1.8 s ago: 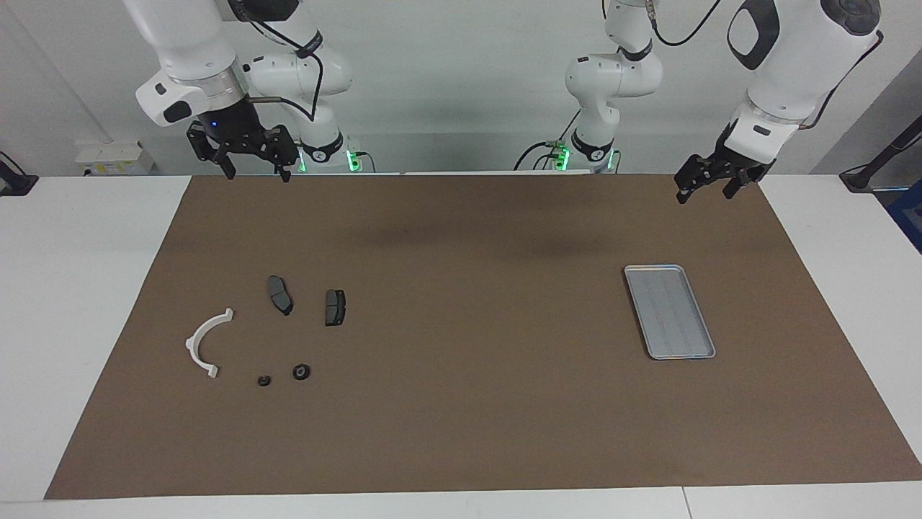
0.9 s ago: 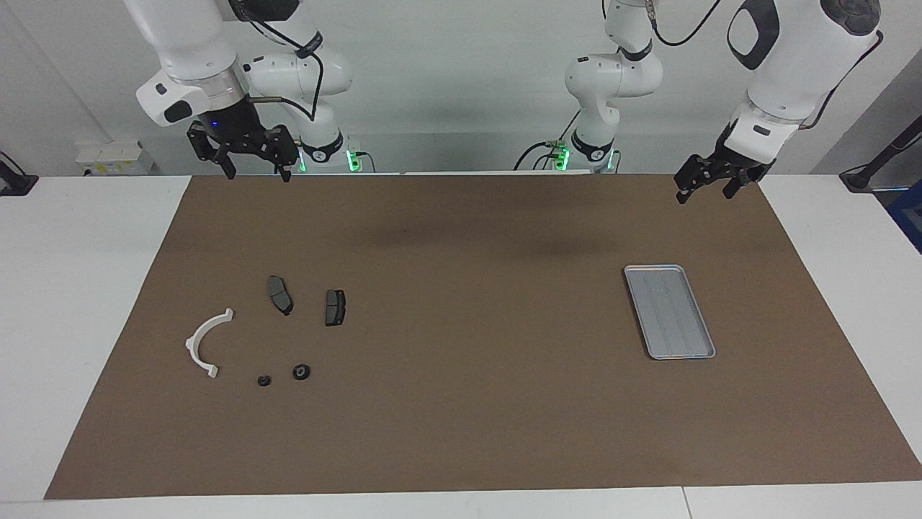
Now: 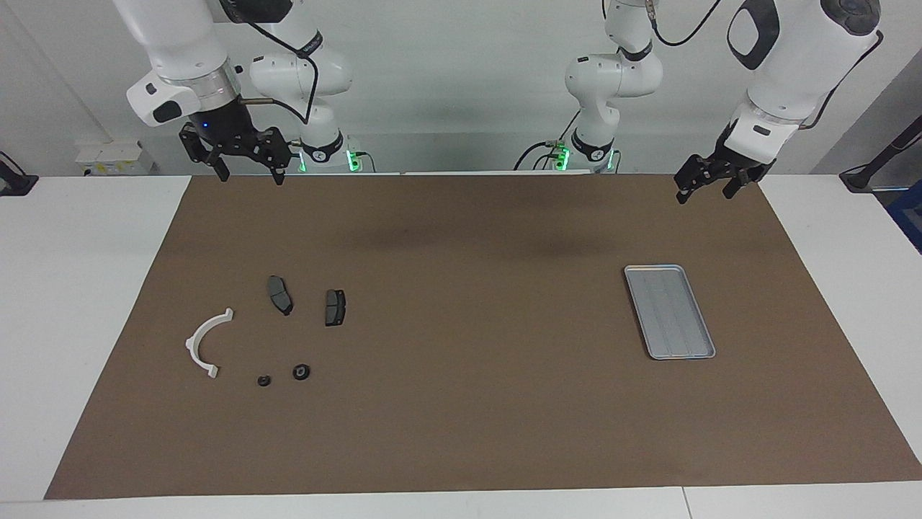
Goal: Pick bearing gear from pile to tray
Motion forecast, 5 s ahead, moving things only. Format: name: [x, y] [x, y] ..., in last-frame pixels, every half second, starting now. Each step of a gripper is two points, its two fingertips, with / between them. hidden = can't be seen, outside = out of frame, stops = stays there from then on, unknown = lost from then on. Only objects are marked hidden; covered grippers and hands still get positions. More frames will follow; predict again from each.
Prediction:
robot's right gripper: [228, 178]/[279, 181] [235, 189]/[284, 193] [254, 235]/[299, 238] [272, 293]/[314, 296] [308, 312]/[347, 320] [290, 345]/[328, 355] [286, 364]/[321, 377] [283, 366]/[317, 378] [288, 370]/[314, 380] [294, 375]/[310, 381] [295, 375]/[309, 381]

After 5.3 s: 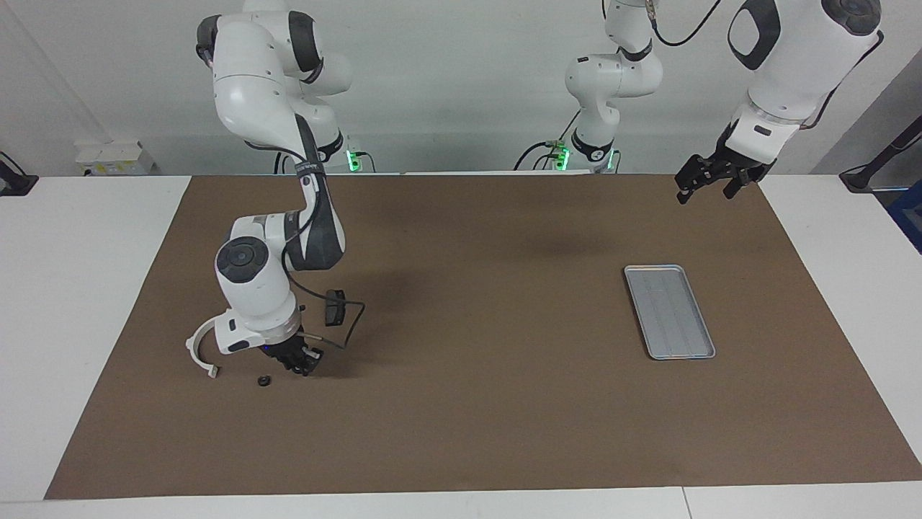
larger black bearing gear: [300, 366] [334, 324] [431, 289] [486, 278] [510, 293] [510, 308] [502, 313] stops
robot's left gripper: [684, 200]/[727, 194] [691, 203]/[734, 197] [705, 207]/[747, 200] [709, 210]/[751, 203] [709, 212]/[751, 204] [708, 212]/[750, 205] [704, 212]/[746, 204] [685, 212]/[727, 206] [668, 220]/[709, 212] [553, 263]/[589, 251] [512, 285]/[545, 272]
robot's right gripper: [291, 367]/[305, 373] [318, 328]/[334, 333] [416, 286]/[430, 294] [473, 276]/[487, 284] [499, 297]/[512, 304] [499, 311]/[512, 317] [494, 315]/[507, 322] [494, 315]/[507, 322] [473, 302]/[505, 321] [373, 314]/[415, 331] [260, 340]/[304, 352]

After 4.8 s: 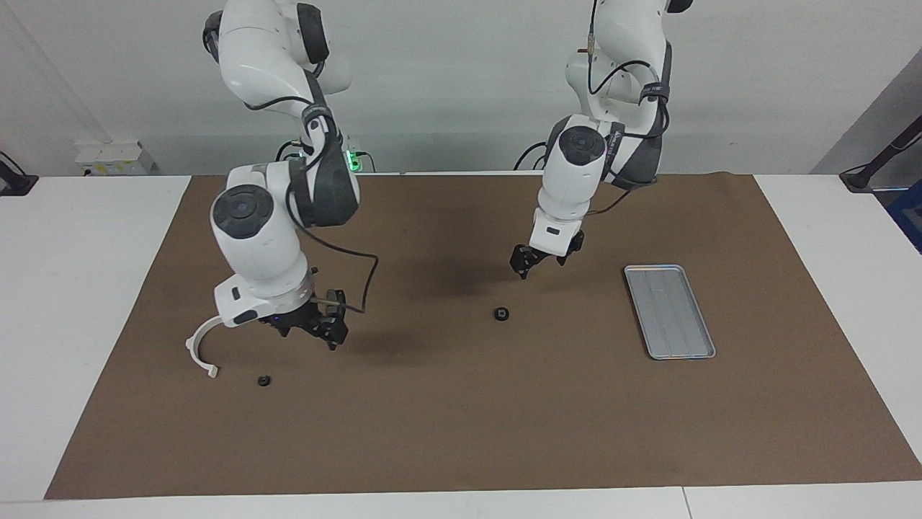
larger black bearing gear: [501, 313] [501, 313] [501, 313] [501, 313] [501, 313] [500, 313] [590, 308] [681, 287] [677, 285] [656, 287] [651, 287]
smaller black bearing gear: [264, 381] [264, 381] [264, 381] [264, 381] [266, 379] [267, 379] [264, 374] [288, 324] [389, 279] [467, 271] [492, 285]
robot's left gripper: [525, 277]/[559, 264] [487, 293]/[520, 279] [485, 308]/[518, 295] [484, 316]/[516, 302] [484, 319]/[515, 307] [495, 318]/[508, 313] [578, 314]/[592, 309] [704, 278]/[719, 276] [670, 288]/[684, 287] [652, 289]/[665, 288] [645, 288]/[659, 287]
robot's right gripper: [288, 333]/[333, 346] [237, 361]/[279, 373] [240, 377]/[279, 389] [249, 374]/[282, 387] [262, 380]/[276, 385] [264, 381]/[274, 384] [260, 373]/[270, 377] [272, 326]/[283, 329] [388, 274]/[398, 279] [466, 267]/[475, 272] [488, 289]/[496, 294]

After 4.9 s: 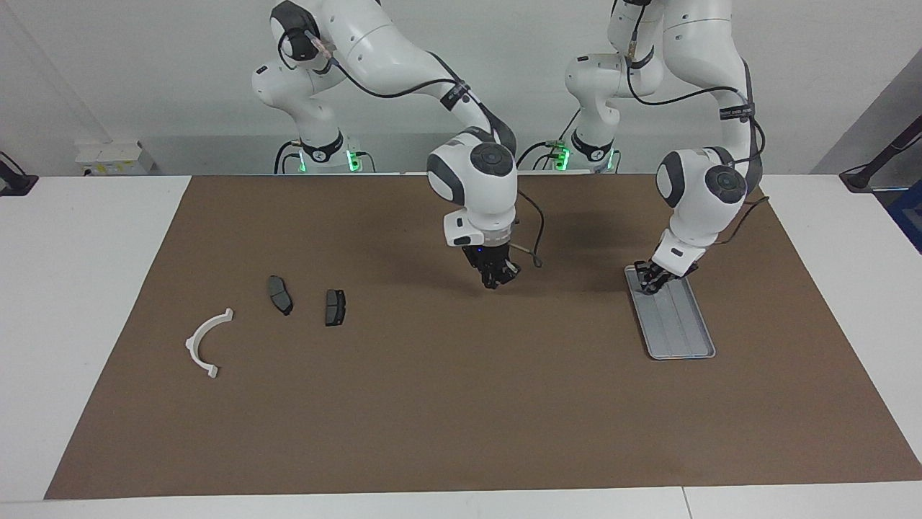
smaller black bearing gear: [493, 281] [490, 298] stops
robot's left gripper: [646, 288]/[659, 287] [645, 288]/[658, 287] [646, 287]/[660, 287] [647, 286]/[660, 286] [644, 286]/[667, 286] [637, 284]/[673, 281] [540, 276]/[579, 267] [484, 286]/[520, 277] [480, 300]/[514, 290] [478, 302]/[510, 293] [476, 301]/[502, 294]
robot's right gripper: [487, 283]/[495, 288] [485, 299]/[493, 304] [477, 297]/[495, 308] [433, 295]/[466, 317] [346, 295]/[389, 308] [285, 302]/[332, 307] [276, 304]/[324, 306] [239, 301]/[291, 294] [222, 230]/[276, 224] [221, 193]/[275, 190] [214, 195]/[268, 193]

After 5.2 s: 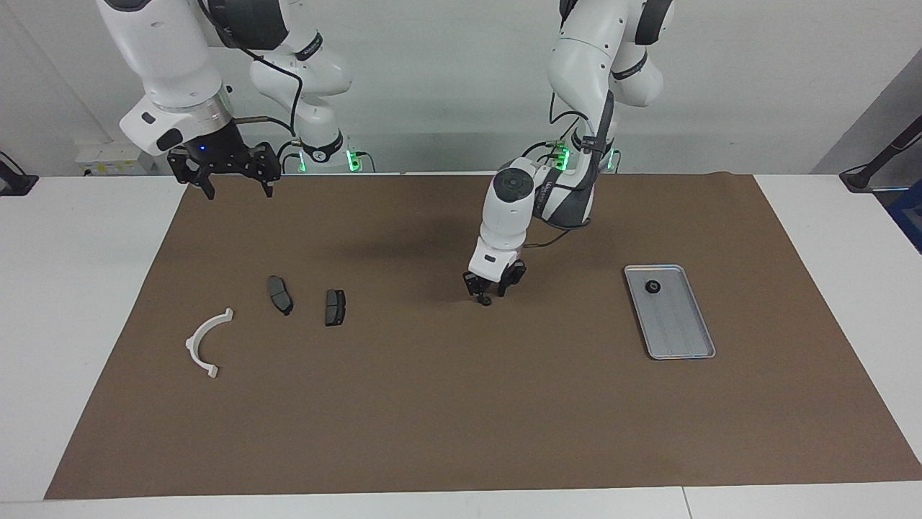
smaller black bearing gear: [486, 301] [495, 299] [611, 309] [703, 316] [687, 322] [671, 323] stops
robot's left gripper: [479, 301]/[499, 295] [492, 298]/[499, 296] [613, 306]/[621, 304] [699, 312]/[707, 311] [683, 318]/[690, 316] [668, 319]/[675, 318] [661, 320]/[670, 318] [675, 308]/[706, 301] [714, 234]/[756, 225] [693, 203]/[737, 196] [679, 213]/[721, 206]

